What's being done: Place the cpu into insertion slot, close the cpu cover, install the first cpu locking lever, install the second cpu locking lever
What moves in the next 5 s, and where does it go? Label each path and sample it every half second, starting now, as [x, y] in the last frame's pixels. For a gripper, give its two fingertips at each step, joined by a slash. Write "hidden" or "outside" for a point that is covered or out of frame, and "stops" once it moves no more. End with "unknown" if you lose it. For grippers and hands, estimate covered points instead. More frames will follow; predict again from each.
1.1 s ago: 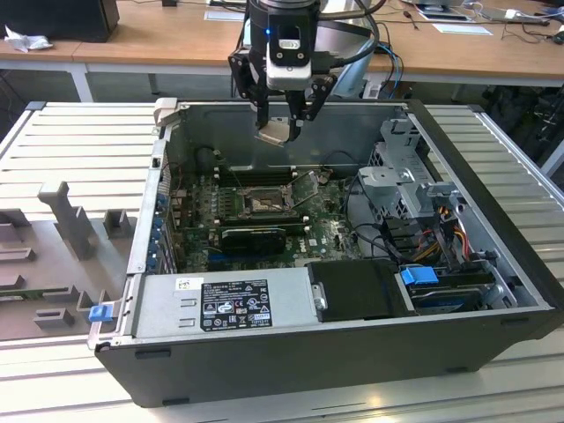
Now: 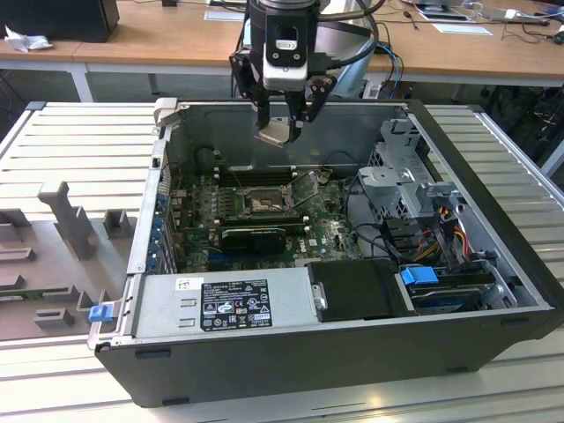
silver cpu chip: [274, 133] [275, 134] [275, 134] [275, 134] [275, 135] [275, 136] [275, 137] [275, 140] [275, 142] stops
gripper: [292, 139]/[266, 129] [292, 141]/[267, 129] [292, 141]/[267, 129] [292, 142]/[268, 129] [292, 142]/[269, 130] [292, 143]/[269, 130] [292, 145]/[270, 131] [291, 148]/[272, 133] [291, 151]/[273, 136] stops

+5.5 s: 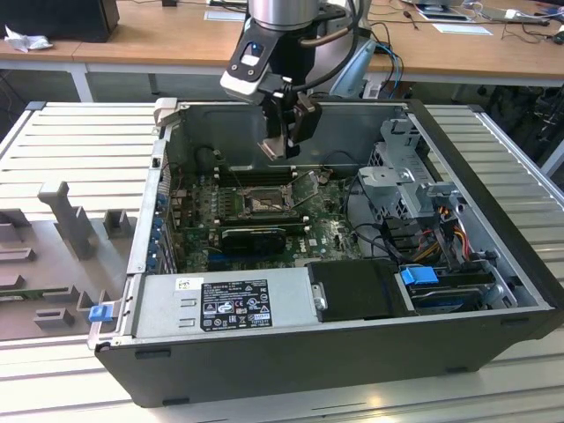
silver cpu chip: [275, 147] [274, 149] [274, 152] [273, 157] [273, 159] [272, 162] [272, 164] [272, 166] stops
gripper: [289, 157]/[275, 140] [289, 159]/[275, 142] [288, 162]/[277, 144] [286, 167]/[278, 148] [285, 170]/[277, 152] [285, 173]/[277, 155] [284, 175]/[277, 157] [284, 177]/[277, 158] stops

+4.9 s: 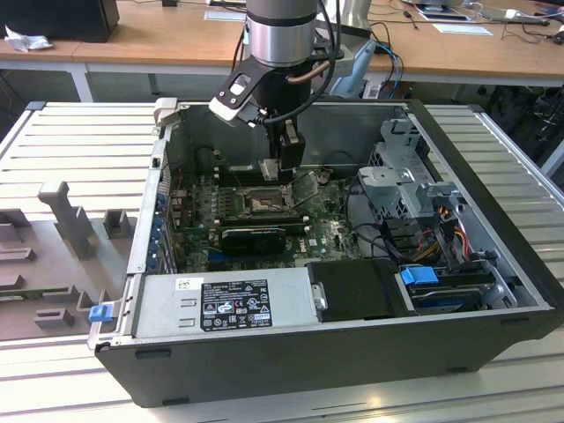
silver cpu chip: [271, 169] [271, 170] [271, 171] [271, 172] [271, 174] [271, 175] [270, 177] [268, 180] [267, 184] [265, 189] [264, 192]
gripper: [284, 180]/[277, 161] [284, 180]/[277, 162] [283, 182]/[277, 163] [283, 183]/[277, 164] [283, 184]/[277, 166] [283, 186]/[276, 167] [282, 188]/[276, 169] [279, 191]/[274, 172] [279, 195]/[274, 177] [278, 200]/[274, 181] [271, 203]/[268, 185]

